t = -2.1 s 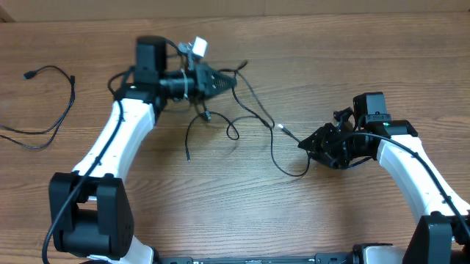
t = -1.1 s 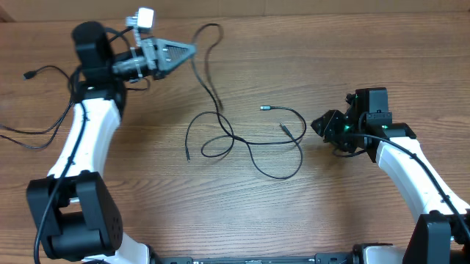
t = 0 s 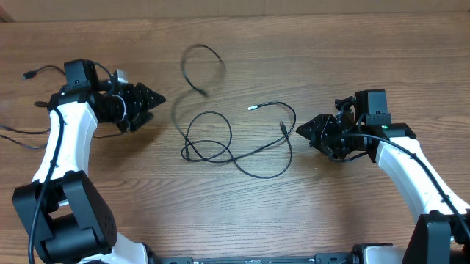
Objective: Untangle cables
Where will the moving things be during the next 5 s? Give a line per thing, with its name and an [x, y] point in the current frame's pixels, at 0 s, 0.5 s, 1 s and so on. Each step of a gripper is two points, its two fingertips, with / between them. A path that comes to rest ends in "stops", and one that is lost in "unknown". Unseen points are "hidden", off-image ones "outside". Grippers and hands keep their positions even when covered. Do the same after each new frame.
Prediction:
black cable with silver plugs: [222, 115] [225, 115] [225, 115] [225, 115] [224, 114] [221, 111] [219, 107] [216, 87] [213, 69] [196, 86] [199, 83]
thin black USB cable: [232, 145] [232, 145] [232, 145] [232, 145] [232, 144] [230, 143] [229, 141] [229, 141] [228, 140] [222, 142] [223, 141]
robot's left gripper: [153, 116]/[164, 100] [178, 125]/[185, 121] [199, 156]/[206, 154] [195, 158]/[202, 156] [199, 151]/[200, 151] [201, 136]/[202, 136] [197, 98]/[197, 98] [196, 31]/[196, 31] [182, 16]/[182, 16] [181, 30]/[181, 30] [176, 30]/[176, 30]
robot's right gripper: [298, 132]/[309, 141] [299, 131]/[312, 141] [296, 128]/[319, 146] [299, 128]/[322, 145] [299, 128]/[322, 145] [299, 128]/[322, 145] [299, 128]/[322, 145] [299, 128]/[322, 145] [299, 128]/[322, 145] [298, 126]/[321, 143] [281, 139]/[281, 139]

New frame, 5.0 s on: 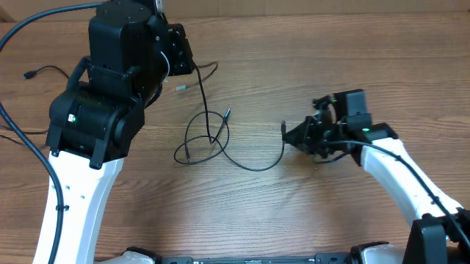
black cable with silver plugs: [200, 84] [187, 67] [168, 66] [164, 69] [165, 68] [172, 71] [187, 78] [201, 86] [199, 87] [185, 83] [182, 78]
thin black USB cable: [222, 142] [224, 139] [225, 137] [223, 137] [224, 136] [226, 134] [230, 131] [233, 129] [239, 126] [245, 124] [248, 123]
robot's left gripper: [176, 31]/[176, 31] outside outside outside outside [131, 3]/[131, 2] [141, 10]/[141, 10] [176, 28]/[176, 28] [146, 24]/[147, 24] [152, 21]/[152, 21] [145, 22]/[146, 22]
robot's right gripper: [283, 139]/[283, 139] [259, 143]/[260, 144] [241, 151]/[249, 156] [225, 138]/[245, 144] [216, 127]/[231, 127] [222, 115]/[222, 115] [248, 97]/[248, 97] [267, 94]/[267, 94] [274, 107]/[300, 112] [284, 145]/[316, 153] [322, 142]/[354, 160]

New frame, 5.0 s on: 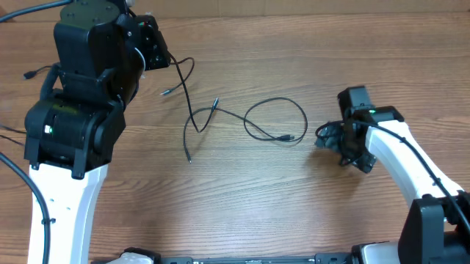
black cable with silver plugs: [184, 78] [148, 63] [116, 46] [119, 75] [106, 90] [93, 106] stops
robot's left gripper: [146, 22]/[146, 22] outside outside [72, 71]/[72, 71] [53, 121]/[66, 110] [68, 137]/[96, 111] [122, 107]/[122, 107] [149, 105]/[150, 105] [148, 106]/[148, 106] [160, 109]/[160, 109] [159, 95]/[159, 95]
robot's right gripper: [323, 145]/[355, 162] [309, 124]/[337, 142] stops

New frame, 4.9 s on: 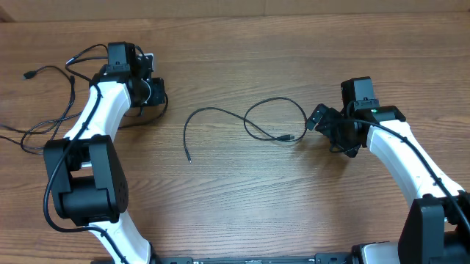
black cable with silver plugs: [94, 108] [94, 108] [92, 106] [91, 105] [91, 106] [92, 106] [87, 104] stops
robot's left gripper: [160, 95]/[160, 95] [149, 95]/[149, 95] [130, 79]/[135, 78] [123, 59]/[125, 59] [153, 92]/[153, 92] [162, 115]/[162, 115] [138, 106]/[139, 106] [113, 105]/[115, 105] [94, 113]/[94, 113] [112, 103]/[112, 103] [143, 101]/[147, 97]

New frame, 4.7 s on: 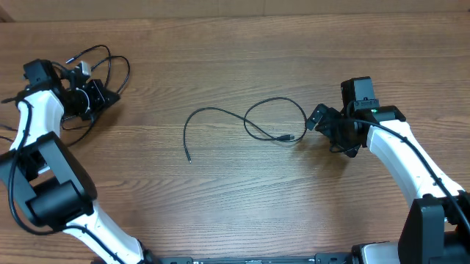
robot's left gripper: [121, 97]/[121, 96] [162, 110]/[167, 106] [189, 135]/[197, 134] [192, 141]/[202, 139] [212, 144]/[224, 143] [238, 148]/[239, 148] [229, 151]/[231, 151] [226, 142]/[230, 141] [228, 134]/[242, 130] [232, 127]/[246, 124] [238, 131]/[250, 130]
robot's right gripper: [308, 124]/[336, 142] [308, 124]/[336, 142] [308, 124]/[336, 142] [308, 124]/[336, 142] [308, 124]/[336, 142] [307, 122]/[335, 141] [308, 114]/[308, 114] [300, 110]/[300, 110] [312, 117]/[316, 120] [332, 112]/[355, 136] [342, 114]/[365, 139]

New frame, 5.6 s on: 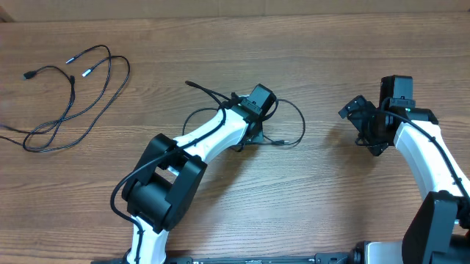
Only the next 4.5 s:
thin black USB cable: [246, 125] [232, 135] [230, 136] [231, 136] [234, 136] [239, 136] [245, 137] [248, 137] [251, 137] [253, 136]
robot's left gripper: [238, 136]/[246, 135] [208, 144]/[220, 144] [182, 141]/[201, 144] [172, 147]/[180, 145] [195, 153]/[199, 152] [213, 159]/[216, 158] [227, 163]/[227, 163] [235, 165]/[235, 165] [232, 164]/[257, 155] [240, 165]/[256, 159]

